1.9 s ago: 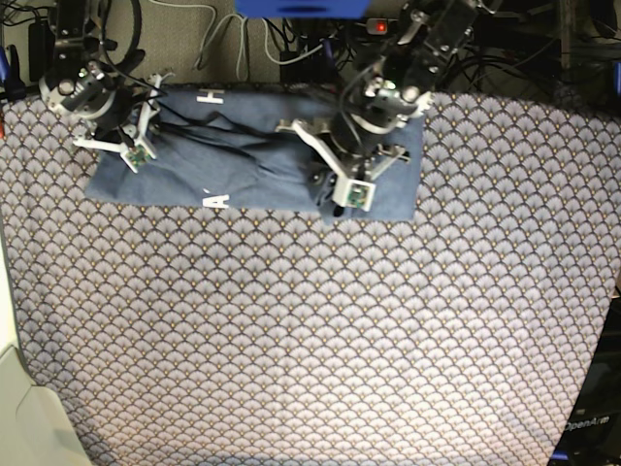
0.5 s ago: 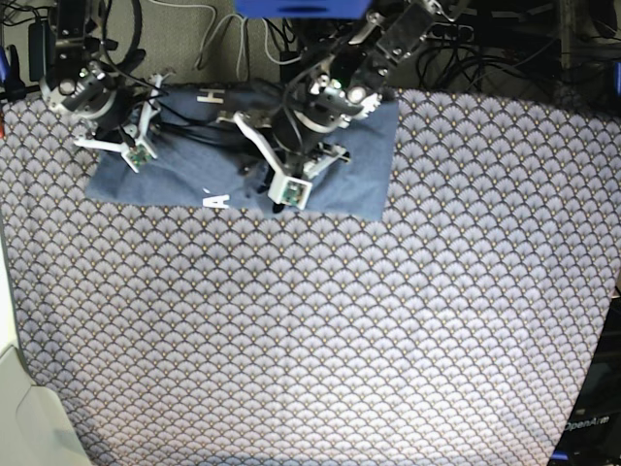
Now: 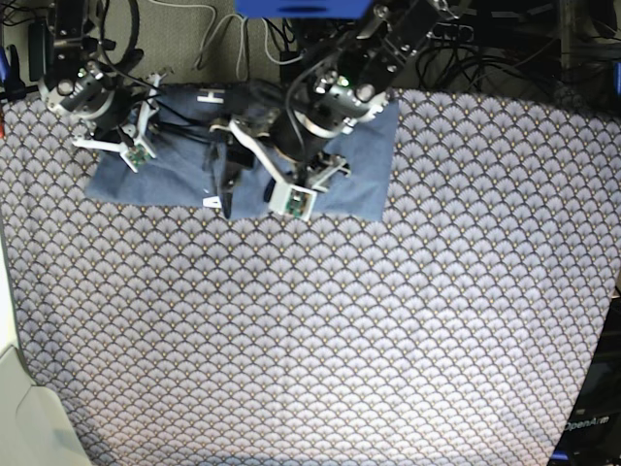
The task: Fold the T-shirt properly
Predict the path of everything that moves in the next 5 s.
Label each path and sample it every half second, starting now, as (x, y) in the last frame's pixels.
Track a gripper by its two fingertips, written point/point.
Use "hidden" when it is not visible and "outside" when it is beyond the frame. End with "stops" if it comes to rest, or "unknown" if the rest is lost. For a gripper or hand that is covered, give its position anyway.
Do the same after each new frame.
blue T-shirt with white lettering: (244, 151) (244, 151) (244, 151) (244, 151) (244, 151) (244, 151) (244, 151) (245, 151) (247, 151) (253, 151) (276, 154)
robot's left gripper: (258, 196)/(222, 184) (353, 195)/(353, 195) (379, 181)/(379, 181) (383, 180)/(383, 180) (383, 181)/(383, 181) (383, 182)/(383, 182) (383, 182)/(383, 182) (382, 183)/(382, 183) (410, 209)/(409, 209) (473, 172)/(473, 172) (520, 161)/(520, 161)
robot's right gripper: (157, 126)/(142, 138) (153, 141)/(137, 154) (123, 147)/(106, 159) (65, 161)/(42, 166) (100, 150)/(77, 156) (112, 155)/(90, 160) (115, 154)/(95, 157) (145, 156)/(125, 160) (132, 152)/(129, 152) (137, 159)/(133, 160) (201, 167)/(198, 169)

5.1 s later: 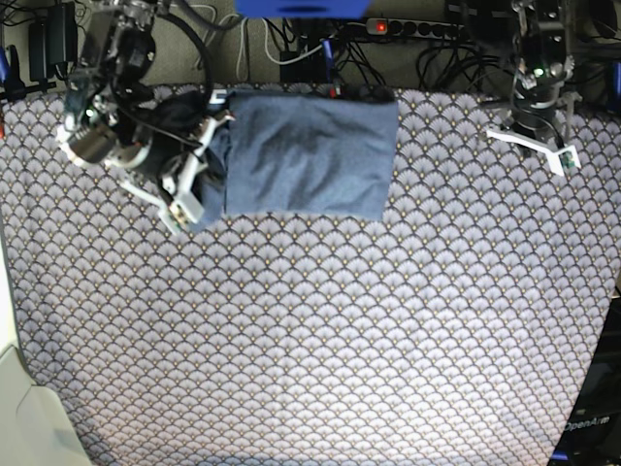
blue T-shirt with white lettering: (281, 154) (310, 160) (324, 160) (329, 162) (330, 161) (332, 157) stops
robot's left gripper: (521, 157)/(521, 157) (525, 158)/(525, 158) (522, 154)/(522, 154) (522, 154)/(522, 154) (523, 154)/(522, 154) (522, 149)/(522, 149) (523, 152)/(523, 152) (523, 159)/(523, 159) (498, 162)/(498, 162) (440, 111)/(440, 111) (384, 105)/(384, 105)
robot's right gripper: (218, 175)/(215, 177) (311, 194)/(308, 196) (354, 178)/(351, 181) (374, 179)/(371, 182) (393, 170)/(378, 190) (370, 194)/(354, 217) (308, 170)/(291, 190) (297, 154)/(281, 171) (294, 154)/(278, 172) (251, 189)/(250, 191) (225, 176)/(223, 178)

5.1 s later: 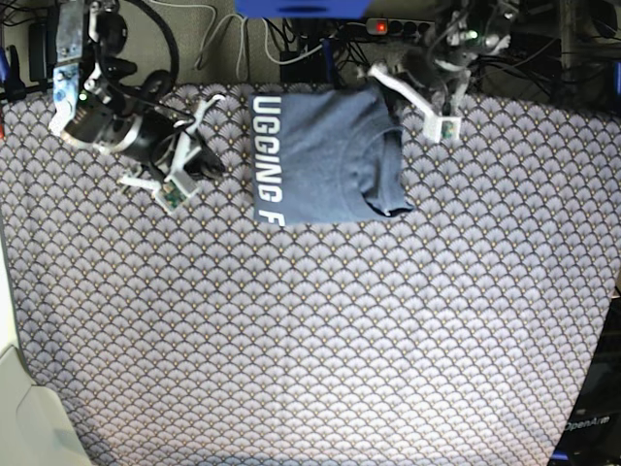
blue T-shirt with white lettering: (328, 156) (329, 158) (322, 177) (314, 212) (317, 220) (316, 221) stops
robot's left gripper: (380, 110)/(380, 110) (386, 114)/(386, 114) (380, 160)/(379, 160) (379, 250)/(379, 250) (389, 300)/(389, 301) (389, 239)/(389, 239) (360, 270)/(359, 270) (406, 216)/(405, 216) (367, 185)/(367, 185) (443, 178)/(443, 178) (517, 132)/(516, 132)
robot's right gripper: (221, 172)/(220, 173) (215, 164)/(214, 166) (215, 166)/(213, 168) (208, 164)/(206, 166) (207, 182)/(206, 184) (227, 191)/(225, 193) (267, 144)/(266, 146) (263, 168)/(261, 170) (323, 186)/(321, 188) (350, 181)/(349, 184) (349, 187)/(348, 189)

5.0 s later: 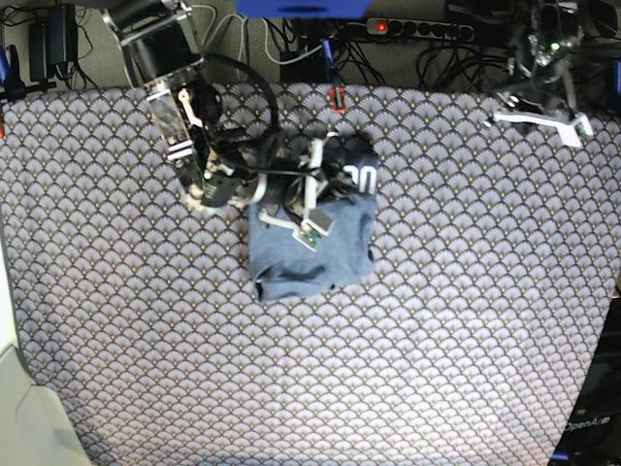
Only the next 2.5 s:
robot's left gripper: (517, 132)/(516, 132) (545, 128)/(545, 128) (471, 44)/(471, 44) (429, 5)/(429, 5) (427, 5)/(427, 5) (425, 22)/(425, 22)
robot's right gripper: (349, 187)/(348, 189) (334, 172)/(333, 175) (266, 40)/(264, 42) (184, 18)/(183, 18) (173, 23)/(171, 24) (177, 27)/(175, 28)

